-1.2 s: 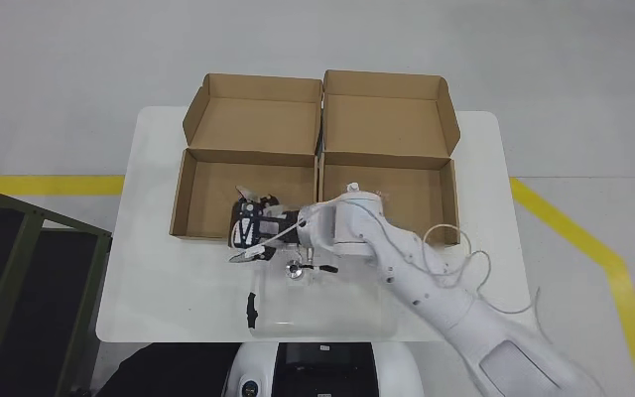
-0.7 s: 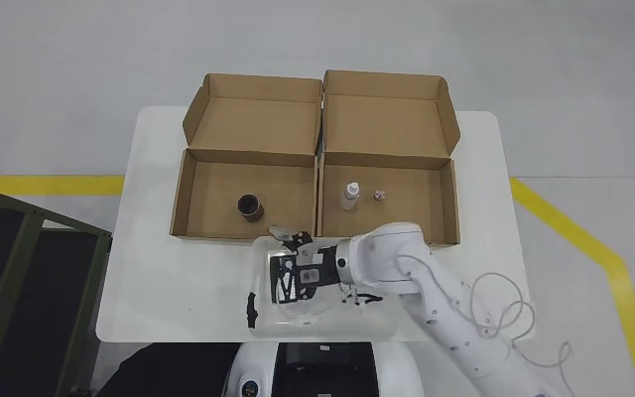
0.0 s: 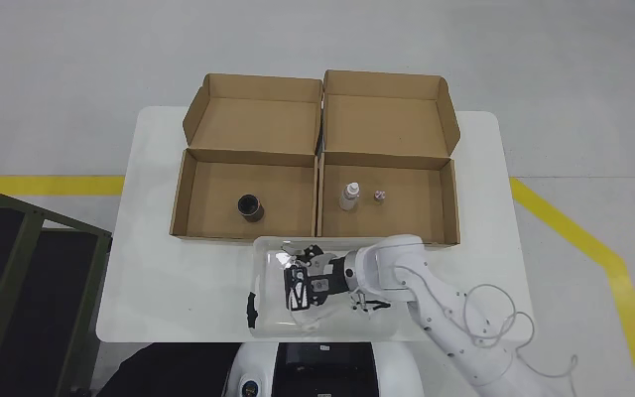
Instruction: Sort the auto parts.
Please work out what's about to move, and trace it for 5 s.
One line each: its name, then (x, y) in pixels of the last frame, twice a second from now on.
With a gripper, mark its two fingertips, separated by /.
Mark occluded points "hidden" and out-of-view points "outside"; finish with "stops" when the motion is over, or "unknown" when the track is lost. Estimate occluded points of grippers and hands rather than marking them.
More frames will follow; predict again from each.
silver metal cylindrical part: hidden hidden hidden hidden (276, 278) (261, 242) (288, 218) (316, 193) (314, 187) (294, 192) (273, 197)
robot's right gripper: (291, 308)/(287, 246) (293, 290)/(292, 252) (291, 284)/(291, 254) (288, 281)/(288, 262) (271, 290)/(271, 267) (252, 256)/(256, 228) (277, 207)/(286, 175) (324, 197)/(337, 162) (304, 201)/(315, 168) (266, 206)/(273, 179) (256, 206)/(262, 185)

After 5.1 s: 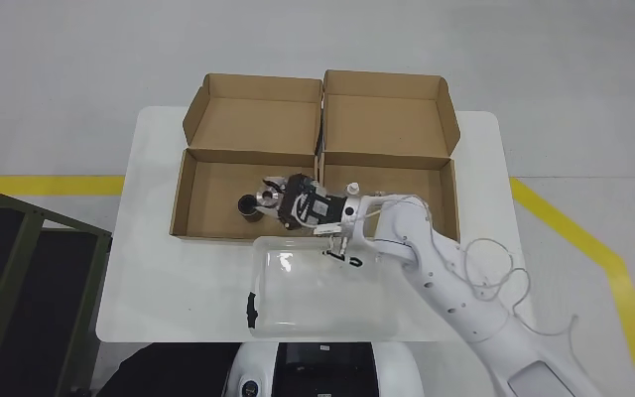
silver metal cylindrical part: (269, 198) (276, 201) (280, 203) (281, 206) (282, 208) hidden (282, 208) stops
robot's right gripper: (258, 206)/(265, 186) (266, 205)/(273, 188) (269, 206)/(276, 191) (269, 210)/(276, 194) (258, 221)/(272, 189) (256, 235)/(273, 174) (313, 232)/(341, 162) (372, 227)/(412, 167) (429, 243)/(484, 192) (455, 247)/(517, 205) (455, 247)/(517, 205)

